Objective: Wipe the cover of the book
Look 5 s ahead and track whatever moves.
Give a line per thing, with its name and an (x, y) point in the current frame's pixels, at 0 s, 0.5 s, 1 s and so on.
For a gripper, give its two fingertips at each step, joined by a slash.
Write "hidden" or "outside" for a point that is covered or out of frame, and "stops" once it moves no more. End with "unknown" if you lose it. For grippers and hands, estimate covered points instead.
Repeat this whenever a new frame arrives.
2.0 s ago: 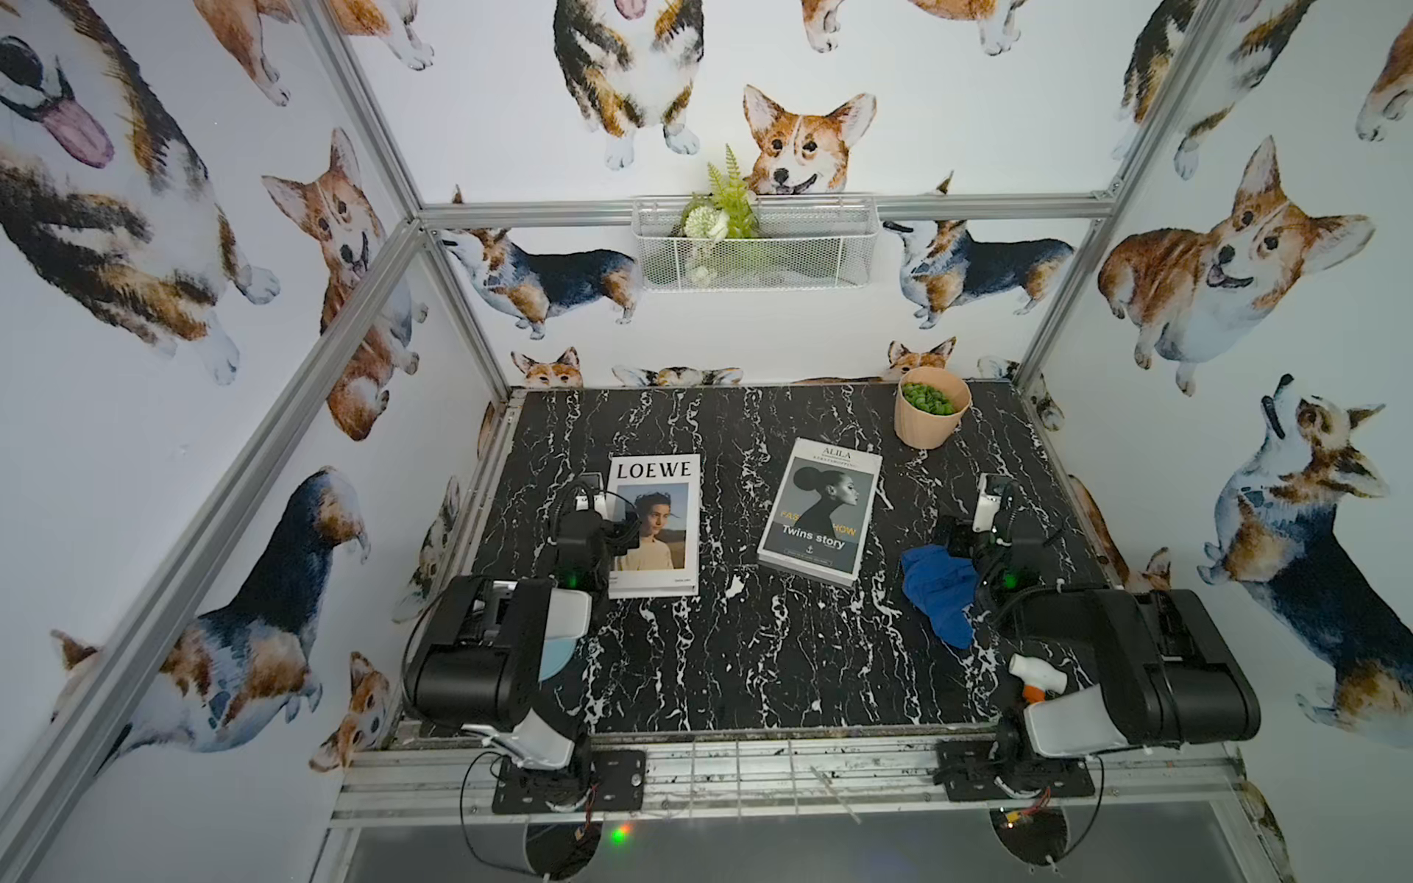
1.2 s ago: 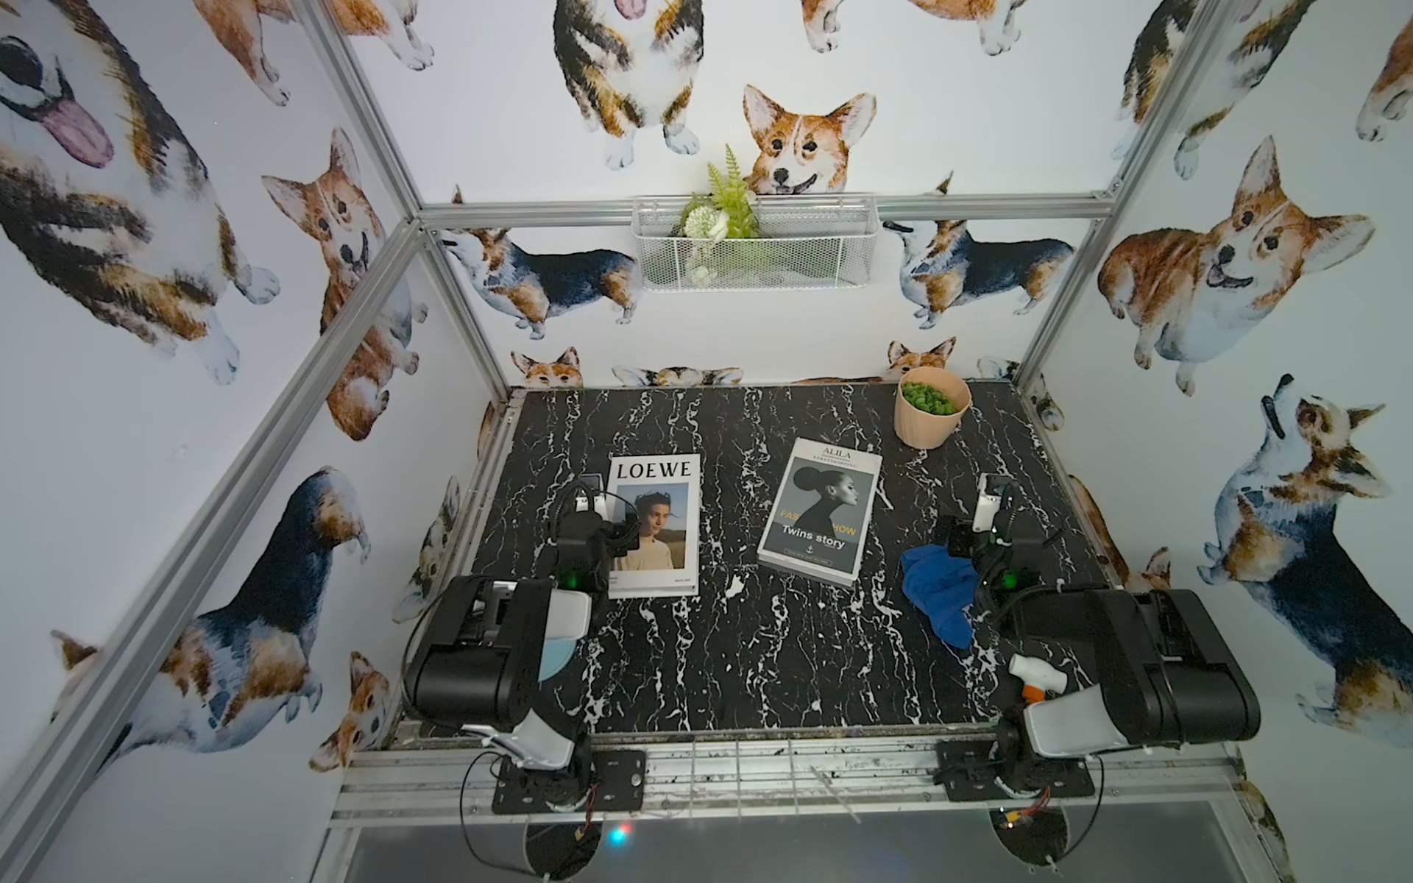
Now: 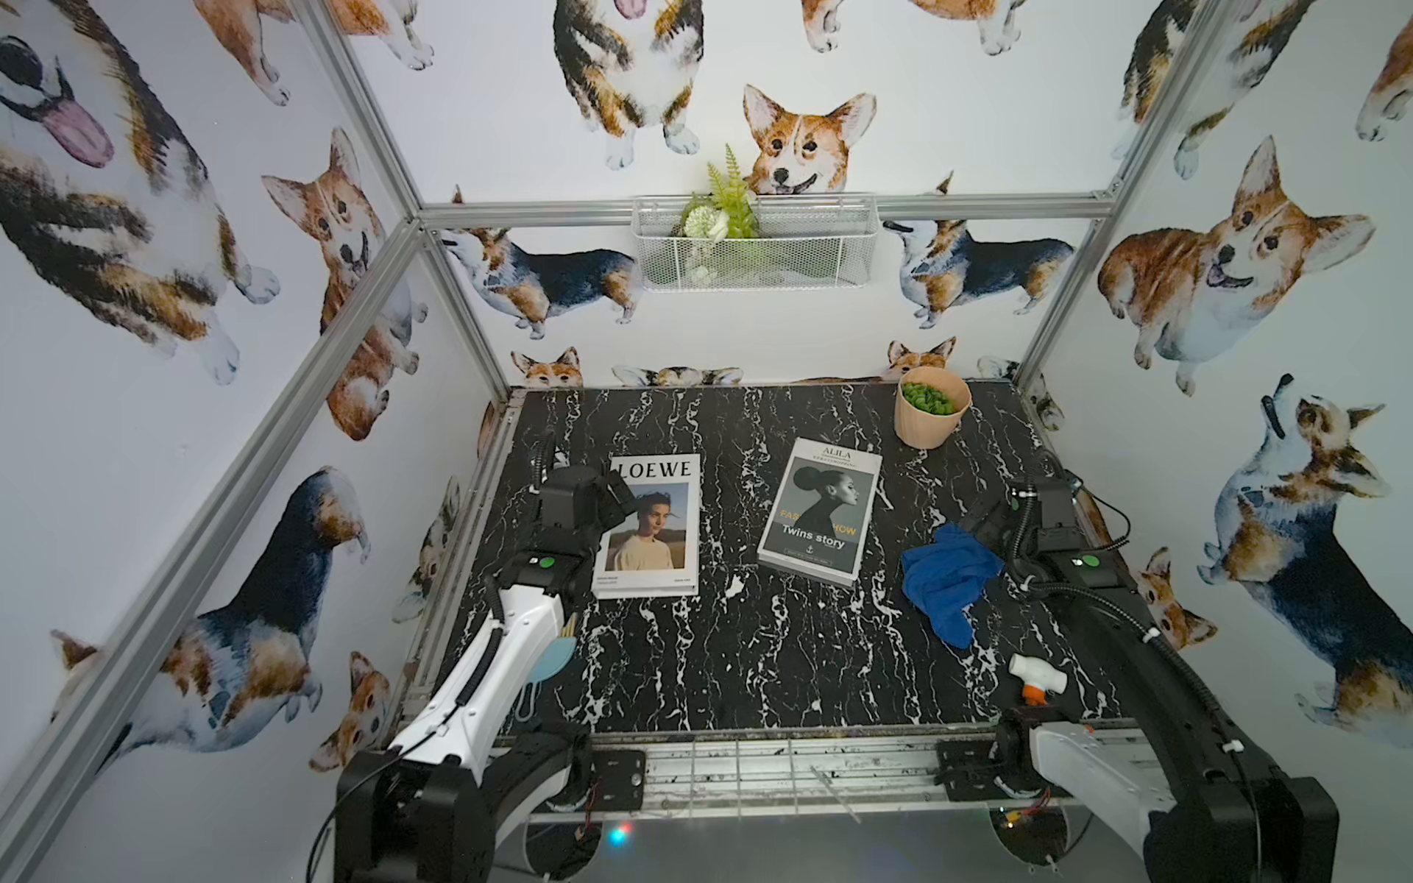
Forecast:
blue cloth: (947, 583) (941, 581) (935, 579) (921, 525) (857, 484) (840, 487) (860, 488) (852, 485) (860, 494) (875, 504) (884, 530)
grey Twins story book: (821, 510) (822, 510) (823, 510) (832, 510) (832, 510) (834, 514) (838, 520) (842, 519) stops
left gripper: (592, 477)/(605, 479) (661, 483)/(670, 488) (729, 489)/(736, 496) (779, 510)/(782, 519) (782, 524)/(784, 533) (781, 526)/(783, 535) (782, 530)/(784, 539) (791, 541)/(793, 550) (795, 547)/(797, 556) stops
right gripper: (974, 530)/(998, 534) (956, 536)/(973, 536) (938, 542)/(949, 538) (918, 497)/(925, 490) (849, 469)/(858, 463) (832, 481)/(840, 474) (849, 479)/(858, 472) (843, 478)/(851, 472) (852, 480)/(861, 473) (863, 487)/(872, 481) (874, 510)/(882, 504)

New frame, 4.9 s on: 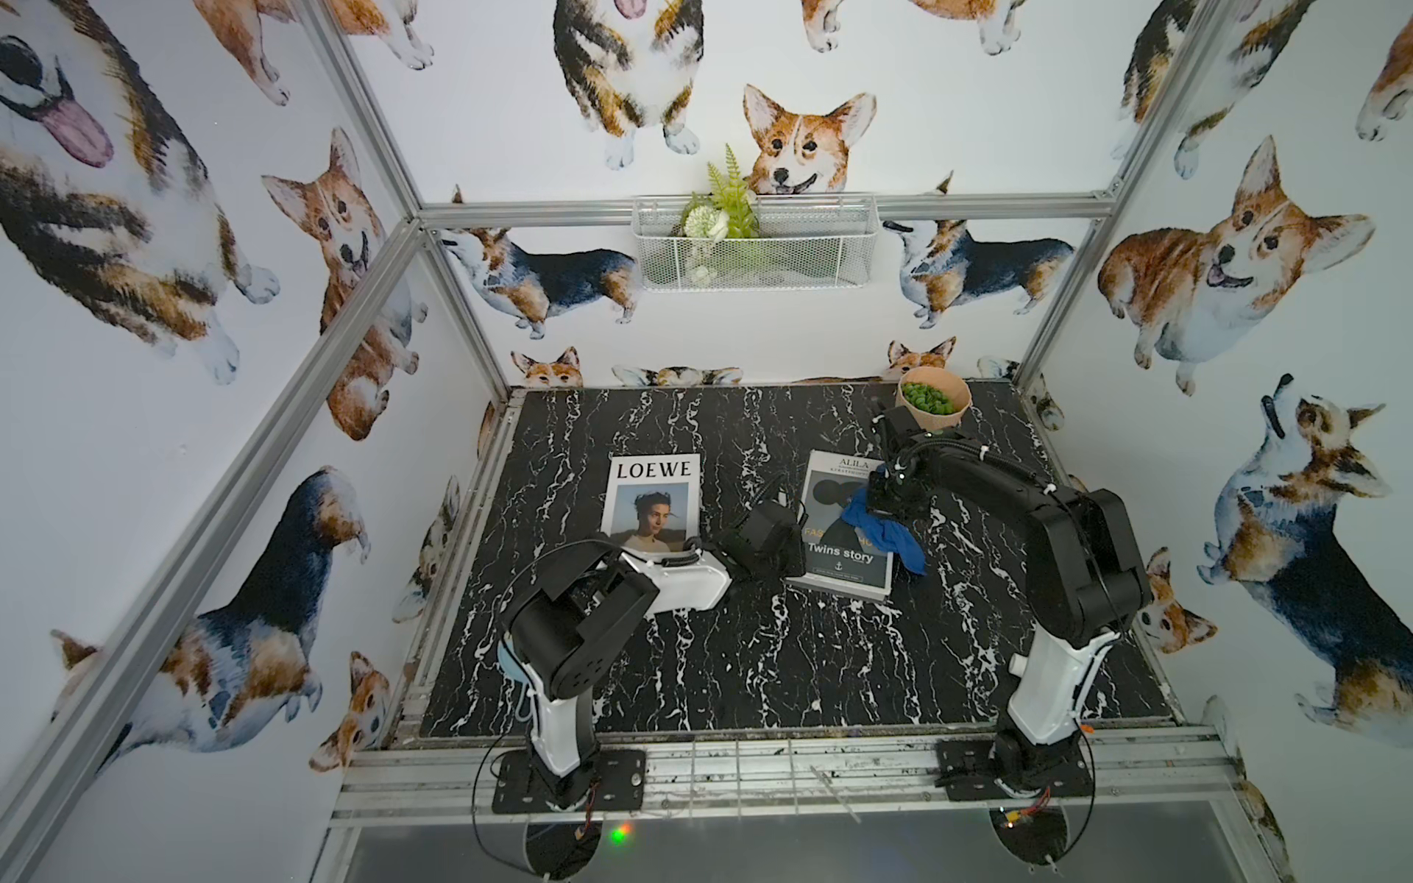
blue cloth: (885, 528) (880, 537) (871, 553) (865, 565) (860, 541) (850, 506) (857, 492) (863, 478) (847, 473) (833, 481) (866, 509)
right gripper: (874, 508)/(883, 501) (870, 522)/(879, 515) (859, 541)/(868, 535) (853, 555)/(862, 548) (854, 528)/(862, 522) (842, 491)/(851, 484) (849, 476)/(858, 469) (856, 461)/(865, 454) (840, 461)/(849, 455) (824, 475)/(833, 468) (857, 495)/(866, 488)

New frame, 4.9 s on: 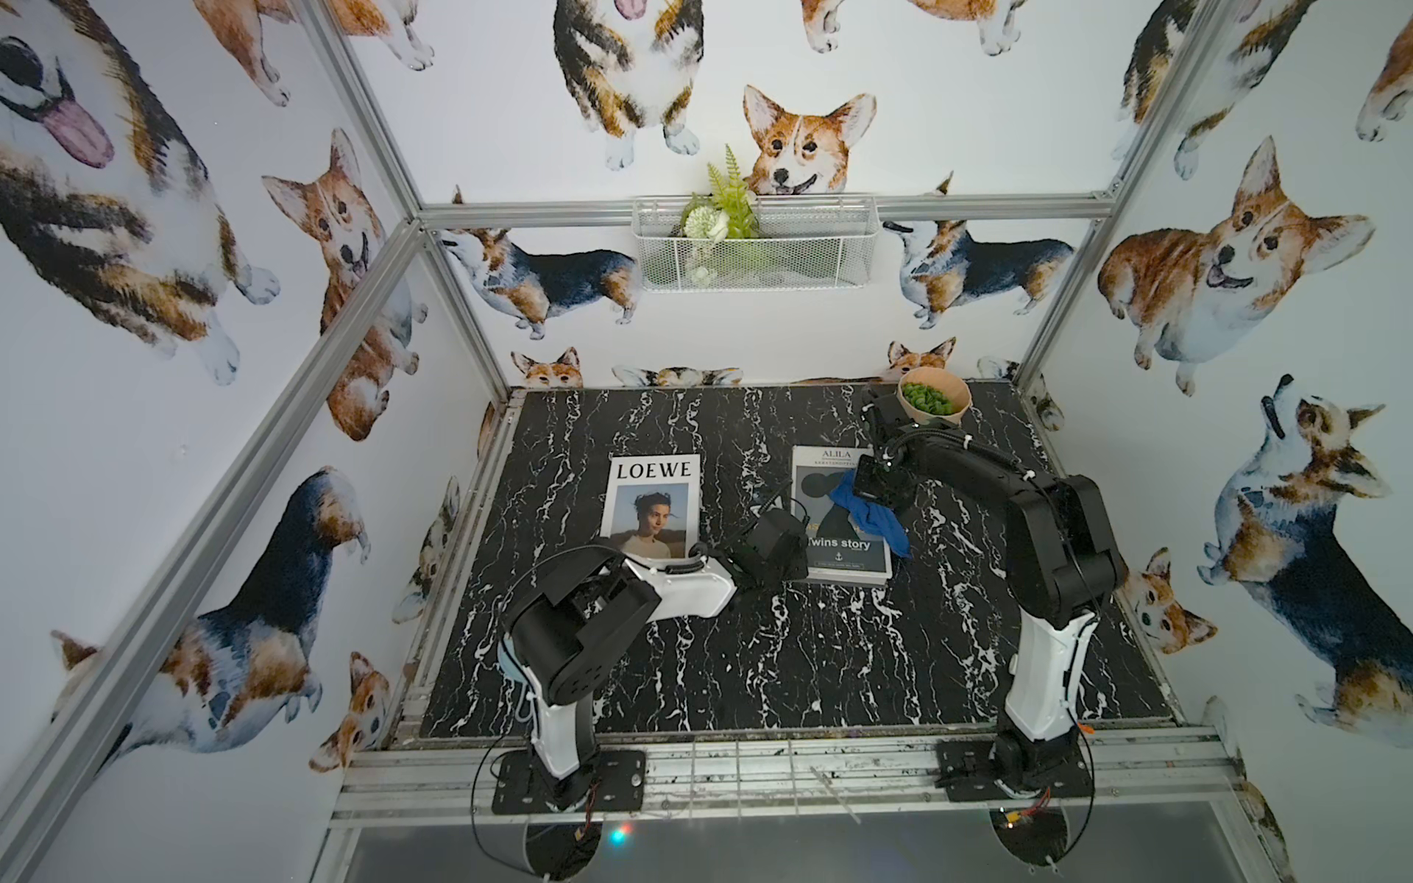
blue cloth: (872, 508) (843, 514) (856, 533) (869, 552) (875, 562) (869, 547) (862, 531) (856, 515) (854, 498) (852, 481) (854, 497)
right gripper: (863, 492)/(872, 486) (832, 506)/(841, 499) (847, 522)/(856, 516) (861, 539)/(870, 533) (867, 549)/(875, 542) (861, 534)/(869, 528) (855, 519)/(864, 513) (850, 504)/(858, 497) (848, 486)/(856, 479) (846, 468)/(854, 461) (845, 487)/(854, 480)

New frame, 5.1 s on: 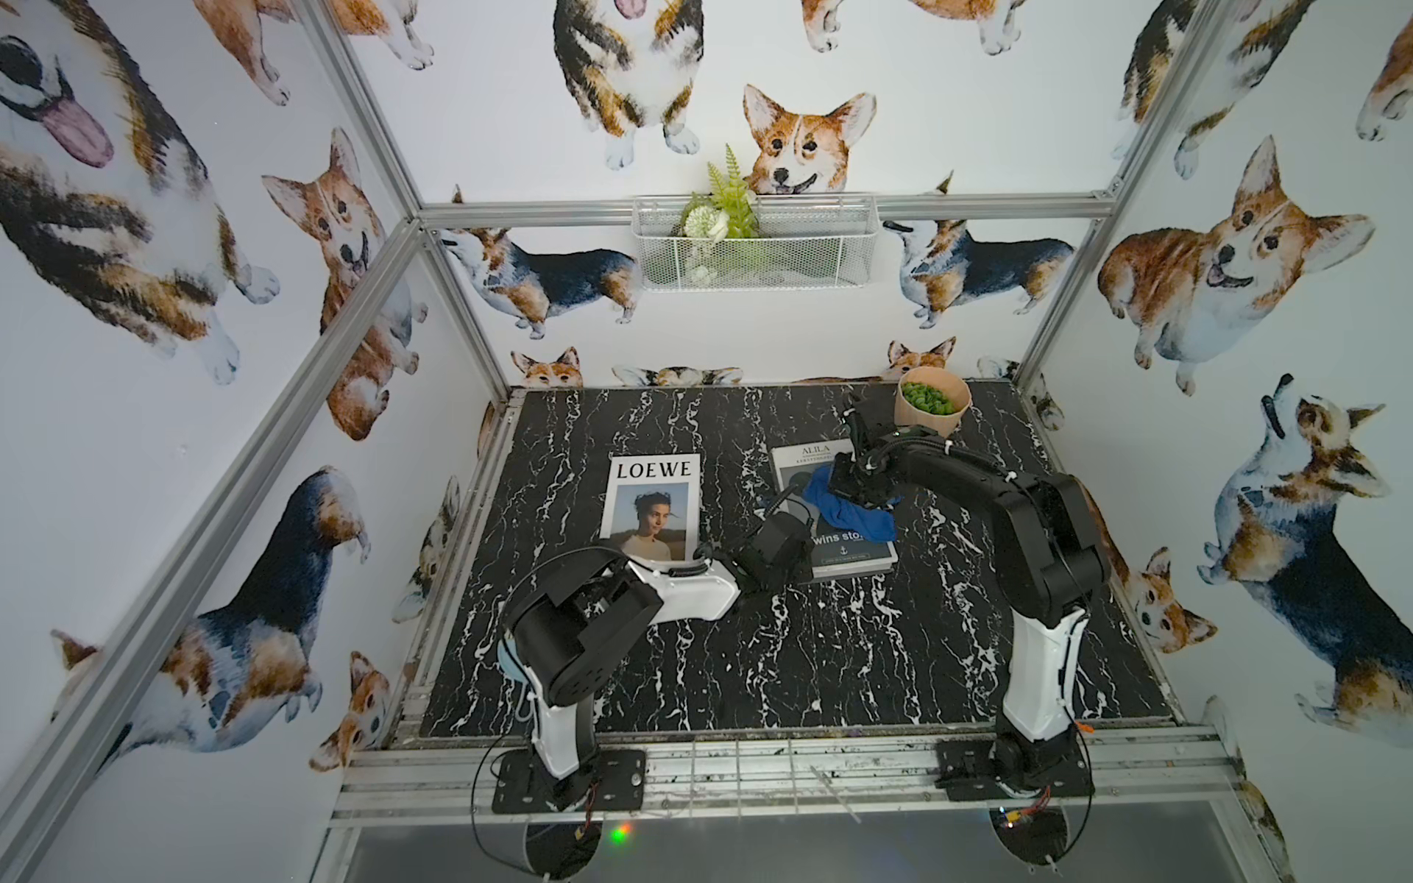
blue cloth: (850, 501) (870, 539) (869, 530) (856, 507) (845, 490) (861, 519) (844, 526) (805, 520) (766, 514) stops
grey Twins story book: (835, 508) (835, 508) (835, 508) (835, 509) (836, 509) (835, 508) (835, 508) (836, 508) (836, 508) (848, 508) (867, 509)
left gripper: (804, 561)/(806, 570) (804, 561)/(806, 570) (804, 562)/(806, 571) (804, 563)/(806, 572) (804, 562)/(806, 571) (804, 561)/(806, 570) (772, 547)/(776, 556) (720, 524)/(727, 533) (668, 501)/(678, 510) (648, 497)/(658, 506) (650, 505)/(658, 513)
right gripper: (841, 492)/(850, 486) (859, 528)/(868, 521) (859, 517)/(868, 510) (848, 493)/(857, 487) (839, 479)/(848, 473) (855, 507)/(863, 501) (839, 515)/(847, 509) (801, 509)/(810, 503) (763, 503)/(772, 497) stops

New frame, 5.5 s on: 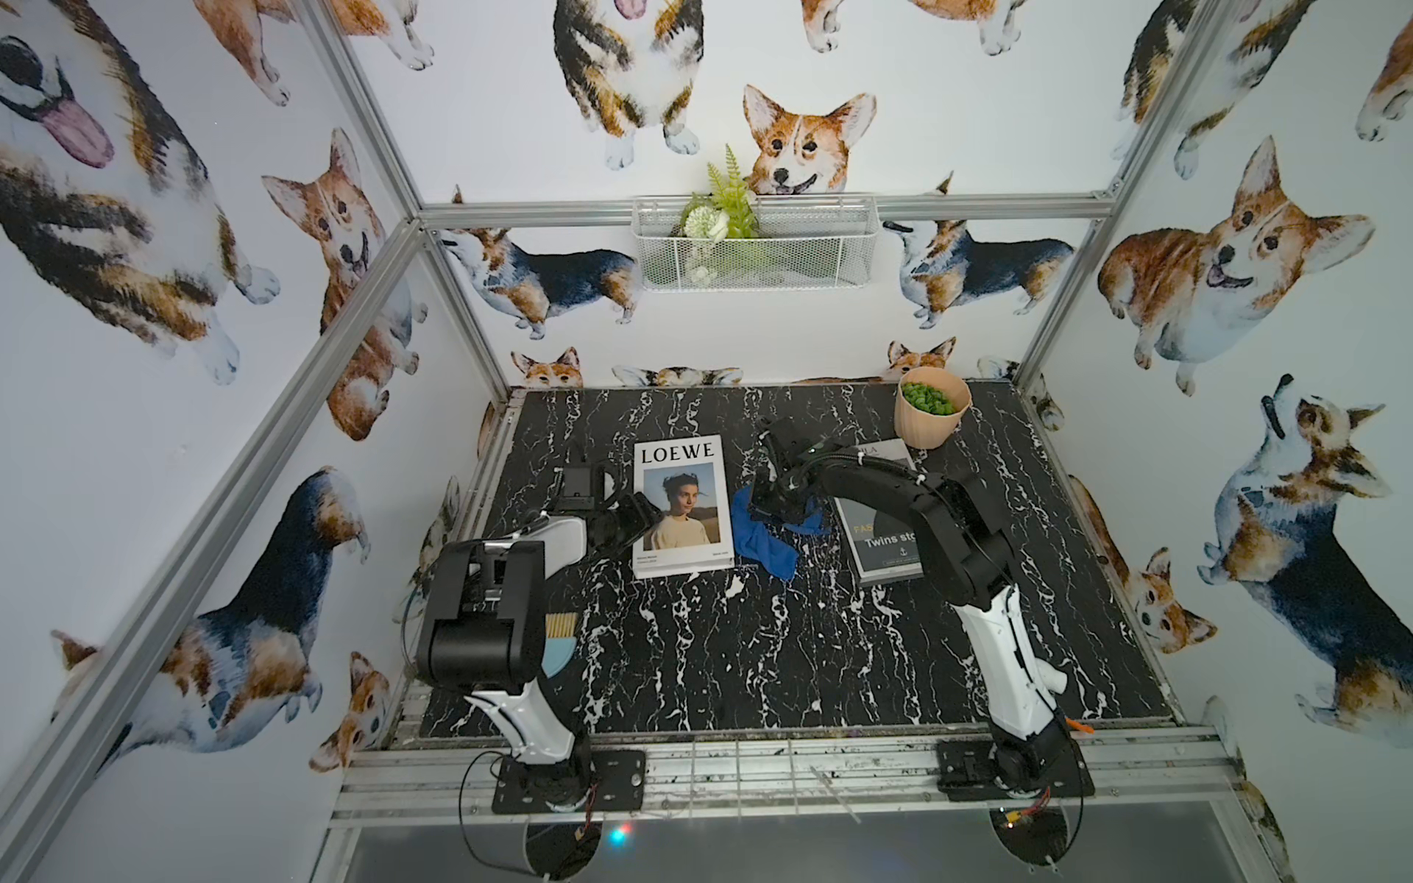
blue cloth: (771, 528) (760, 521) (750, 514) (740, 508) (779, 508) (786, 509) (790, 524) (789, 544) (785, 551) (778, 553) (771, 555)
white LOEWE book: (682, 506) (701, 514) (719, 523) (737, 532) (744, 530) stops
left gripper: (651, 512)/(658, 521) (667, 525)/(673, 533) (684, 537)/(689, 546) (700, 550)/(704, 558) stops
right gripper: (764, 512)/(773, 506) (751, 506)/(760, 500) (737, 500)/(746, 494) (724, 494)/(733, 488) (777, 488)/(786, 481) (784, 489)/(793, 483) (782, 508)/(790, 501) (777, 530)/(786, 523) (775, 536)/(784, 529) (765, 539)/(774, 533) (755, 543)/(763, 536)

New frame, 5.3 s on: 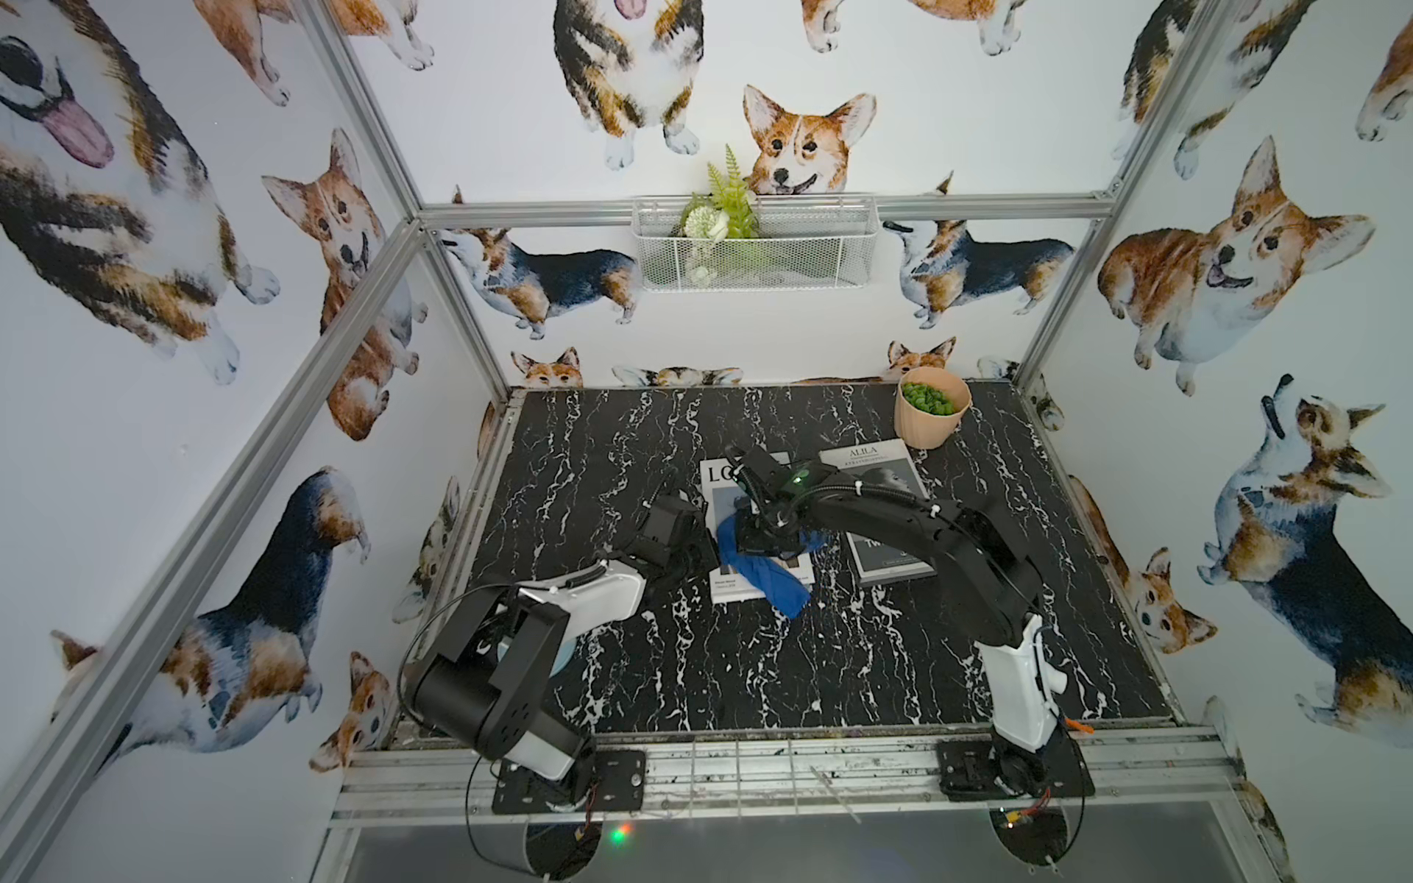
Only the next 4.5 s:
blue cloth: (766, 556) (783, 550) (787, 528) (767, 509) (779, 490) (767, 481) (789, 513) (784, 547) (779, 554) (795, 552)
right gripper: (748, 545)/(757, 539) (772, 533)/(781, 527) (782, 512)/(791, 506) (758, 494)/(767, 487) (771, 473)/(780, 467) (760, 466)/(769, 460) (780, 496)/(789, 489) (771, 533)/(780, 526) (766, 541)/(775, 534) (784, 536)/(793, 530)

